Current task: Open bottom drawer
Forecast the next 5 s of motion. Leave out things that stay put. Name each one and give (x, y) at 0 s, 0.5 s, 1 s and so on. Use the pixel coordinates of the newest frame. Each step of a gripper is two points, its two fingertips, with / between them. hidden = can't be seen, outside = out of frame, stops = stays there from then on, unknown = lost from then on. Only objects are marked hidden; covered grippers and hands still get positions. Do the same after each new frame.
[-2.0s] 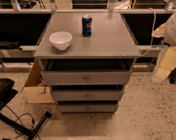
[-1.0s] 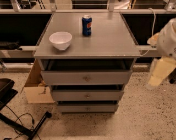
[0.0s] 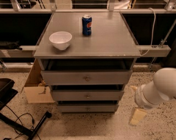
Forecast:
robot gripper with yellow fingers: (132, 124)/(131, 87) (127, 129)/(126, 94) (122, 133)/(121, 102) (113, 133)/(112, 107) (107, 131)/(107, 106) (103, 128)/(103, 105) (102, 129)/(101, 106) (102, 127)/(100, 105) (101, 125)/(100, 104) (101, 121)/(100, 103) (100, 118)/(100, 102)

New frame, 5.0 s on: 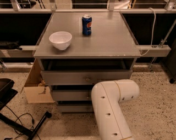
grey drawer with round knob: (88, 106) (88, 106) (88, 106) (88, 107) (88, 109) (88, 110) (88, 110) (88, 111) stops
robot gripper with yellow fingers: (100, 118)/(100, 102) (100, 112)/(99, 104) (100, 108)/(100, 105) (100, 110)/(100, 107) (100, 113)/(100, 110) (100, 115)/(100, 111) (100, 116)/(100, 113) (100, 118)/(100, 114) (100, 119)/(100, 115) (100, 119)/(100, 116) (101, 120)/(100, 117)

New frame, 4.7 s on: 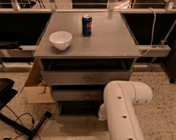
robot gripper with yellow fingers: (100, 120)/(100, 116) (101, 121)/(100, 117) (101, 122)/(101, 118) (101, 122)/(101, 119) (102, 123)/(101, 120) (102, 124)/(101, 120) (102, 124)/(102, 121) stops

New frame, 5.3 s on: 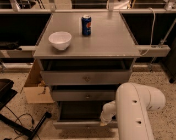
robot gripper with yellow fingers: (103, 126)/(102, 122) (102, 133)/(102, 115) (103, 136)/(101, 113) (103, 136)/(102, 116) (103, 133)/(102, 120) (103, 132)/(103, 122) (103, 130)/(103, 124) (103, 130)/(103, 124) (103, 130)/(103, 124) (103, 130)/(103, 124) (103, 135)/(103, 120)

